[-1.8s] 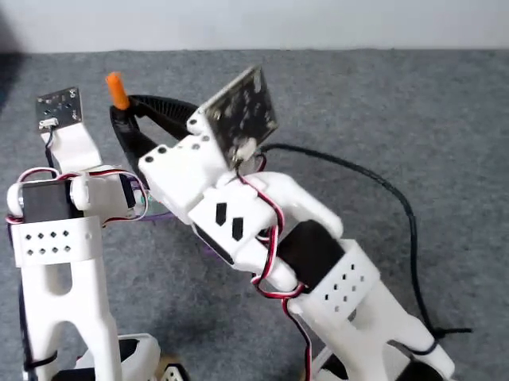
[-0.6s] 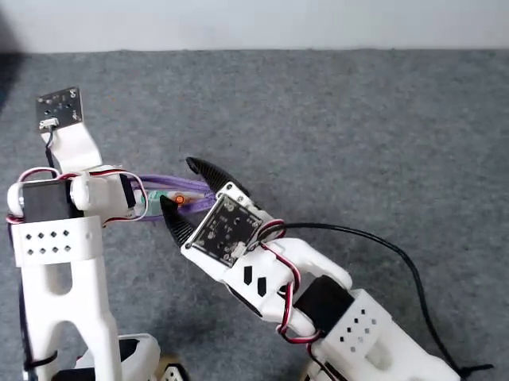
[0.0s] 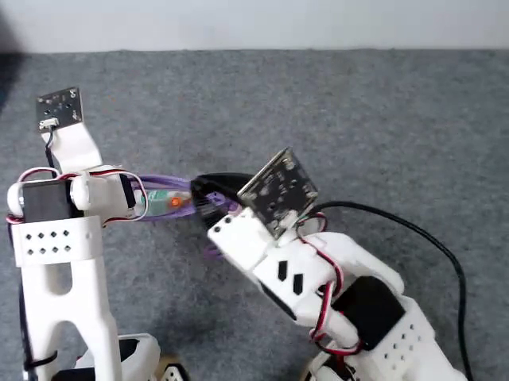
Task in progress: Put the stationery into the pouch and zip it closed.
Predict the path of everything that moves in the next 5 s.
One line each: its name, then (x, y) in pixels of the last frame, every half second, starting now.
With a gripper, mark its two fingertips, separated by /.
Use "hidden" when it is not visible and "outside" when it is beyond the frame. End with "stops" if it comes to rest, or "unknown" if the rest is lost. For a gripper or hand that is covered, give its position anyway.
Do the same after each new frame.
orange-capped black marker: (176, 203) (165, 213) (172, 185) (166, 171) (159, 171) (164, 174) (173, 174) (161, 169) (162, 174) (172, 167) (177, 164)
mesh pouch with purple zipper: (161, 200) (161, 201) (162, 177) (161, 162) (160, 163) (169, 166) (178, 166) (169, 162) (167, 162) (171, 157) (173, 156)
green and white glue stick: (153, 197) (151, 198) (149, 194) hidden (143, 160) hidden hidden hidden hidden hidden hidden
left gripper: (110, 190)/(115, 194) (110, 190)/(115, 194) (113, 181)/(118, 184) (110, 171)/(114, 175) (104, 163)/(109, 166) (114, 154)/(119, 157) (122, 147)/(127, 150) (110, 144)/(115, 148) (110, 144)/(115, 148) (110, 140)/(137, 146) (108, 140)/(151, 145)
right gripper: (192, 184)/(196, 178) (153, 198)/(157, 192) (171, 150)/(177, 144) (175, 129)/(181, 123) (218, 141)/(228, 132) (281, 150)/(297, 141) (266, 154)/(287, 144) (177, 151)/(199, 137) (169, 144)/(189, 132) (180, 137)/(189, 130) (183, 135)/(189, 129)

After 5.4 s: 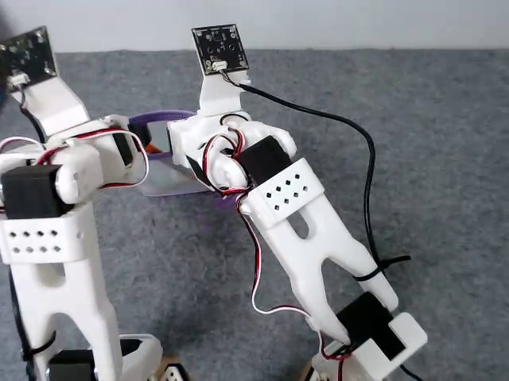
orange-capped black marker: (173, 164) (168, 167) (162, 163) (158, 163) (155, 165) (152, 167) (150, 167) (150, 167) (150, 167) (150, 167) (158, 164)
left gripper: (99, 133)/(148, 133) (111, 143)/(155, 149) (94, 120)/(144, 118) (95, 122)/(134, 119) (101, 132)/(126, 132) (108, 142)/(118, 144) (109, 144)/(115, 146) (109, 144)/(115, 146) (109, 144)/(115, 146) (109, 144)/(115, 146) (117, 134)/(123, 136)
right gripper: (183, 135)/(189, 129) (182, 136)/(188, 131) (183, 135)/(189, 130) (187, 138)/(196, 130) (192, 142)/(205, 132) (196, 145)/(213, 133) (224, 174)/(243, 157) (229, 195)/(251, 174) (212, 183)/(236, 164) (214, 176)/(230, 164) (222, 185)/(232, 177)

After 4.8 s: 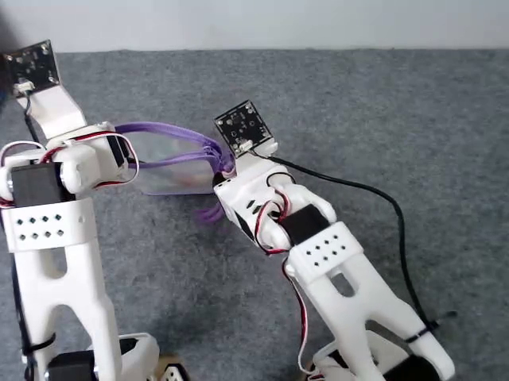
orange-capped black marker: (150, 167) (171, 159) hidden (278, 163) (289, 173) (300, 183) (310, 194) (312, 185) (313, 175) stops
mesh pouch with purple zipper: (169, 159) (181, 154) (274, 176) (278, 181) (285, 186) (292, 191) (299, 196) (298, 189) (297, 181) (297, 181) (302, 179)
green and white glue stick: (159, 156) hidden hidden hidden hidden hidden (285, 173) (285, 168) (285, 164) stops
white pen: hidden hidden hidden hidden hidden hidden (271, 189) (273, 184) (274, 179) stops
small white eraser: hidden hidden hidden hidden hidden hidden (309, 178) (308, 170) (307, 162) stops
left gripper: (109, 144)/(115, 146) (130, 119)/(137, 121) (262, 135)/(302, 139) (227, 102)/(274, 112) (221, 128)/(256, 136) (215, 155)/(239, 160) (208, 181)/(221, 184) (204, 186)/(229, 201) (199, 190)/(238, 217) (241, 190)/(279, 216) (266, 193)/(286, 218)
right gripper: (219, 174)/(227, 167) (226, 202)/(238, 193) (254, 250)/(267, 241) (262, 251)/(276, 243) (268, 248)/(281, 240) (274, 244)/(286, 237) (279, 241)/(291, 233) (284, 224)/(297, 216) (289, 206)/(304, 198) stops

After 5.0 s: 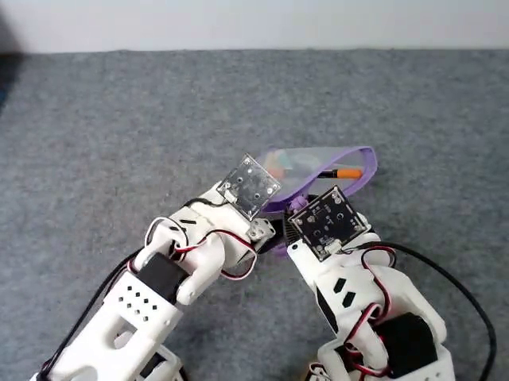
orange-capped black marker: (313, 173) (307, 148) (305, 149) (306, 150) (325, 167) (338, 183) (319, 180) (304, 172) (303, 164) hidden hidden
mesh pouch with purple zipper: (302, 179) (302, 155) (302, 154) (307, 155) (325, 174) (337, 191) (323, 187) (307, 181) (304, 179) (306, 178) (310, 180)
green and white glue stick: (285, 163) hidden hidden hidden hidden (304, 174) (297, 172) (290, 171) hidden hidden hidden
pale yellow pen: (266, 172) hidden hidden hidden hidden (297, 195) (286, 194) (276, 189) hidden hidden hidden
white pen: (276, 176) hidden hidden hidden hidden (312, 199) (299, 196) (287, 192) hidden hidden hidden
small white eraser: (306, 160) hidden hidden hidden hidden (318, 167) (309, 165) (301, 164) hidden hidden hidden
left gripper: (266, 193)/(286, 218) (278, 183)/(283, 187) (275, 180)/(281, 185) (275, 180)/(281, 186) (266, 181)/(272, 186) (257, 180)/(265, 186) (264, 186)/(285, 201) (281, 201)/(313, 227) (288, 202)/(319, 227) (283, 195)/(300, 208) (285, 197)/(293, 204)
right gripper: (289, 205)/(305, 197) (289, 204)/(305, 196) (330, 166)/(344, 160) (365, 138)/(377, 134) (400, 138)/(412, 135) (416, 145)/(428, 143) (383, 146)/(395, 142) (350, 147)/(363, 142) (341, 149)/(354, 143) (361, 142)/(374, 137) (389, 133)/(402, 130)

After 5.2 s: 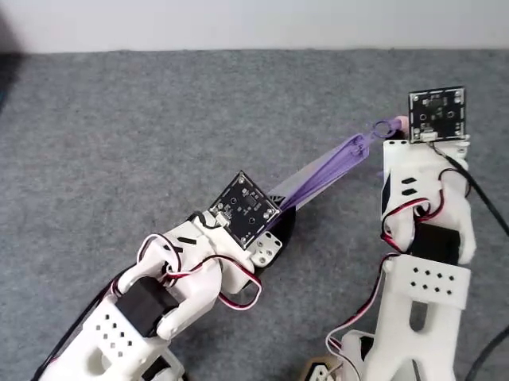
orange-capped black marker: hidden (286, 206) (261, 210) (227, 199) (227, 213) stops
mesh pouch with purple zipper: (312, 181) (318, 218) (286, 240) (249, 230) (244, 237) stops
green and white glue stick: hidden (296, 195) (274, 201) (239, 190) (240, 196) stops
pale yellow pen: hidden (282, 214) (254, 217) (219, 203) (220, 206) stops
white pen: hidden hidden (264, 221) (227, 211) (229, 215) stops
small white eraser: hidden hidden (286, 200) (251, 193) (254, 200) stops
left gripper: (286, 198)/(294, 204) (270, 197)/(302, 221) (204, 166)/(241, 182) (154, 174)/(192, 183) (146, 196)/(185, 206) (112, 210)/(151, 211) (129, 228)/(137, 229) (138, 244)/(145, 246) (140, 248)/(146, 250) (140, 252)/(147, 253) (141, 255)/(147, 256)
right gripper: (397, 130)/(410, 128) (402, 166)/(415, 164) (379, 228)/(391, 225) (335, 221)/(347, 217) (336, 244)/(360, 237) (337, 256)/(369, 246) (332, 246)/(348, 244) (332, 270)/(341, 267) stops

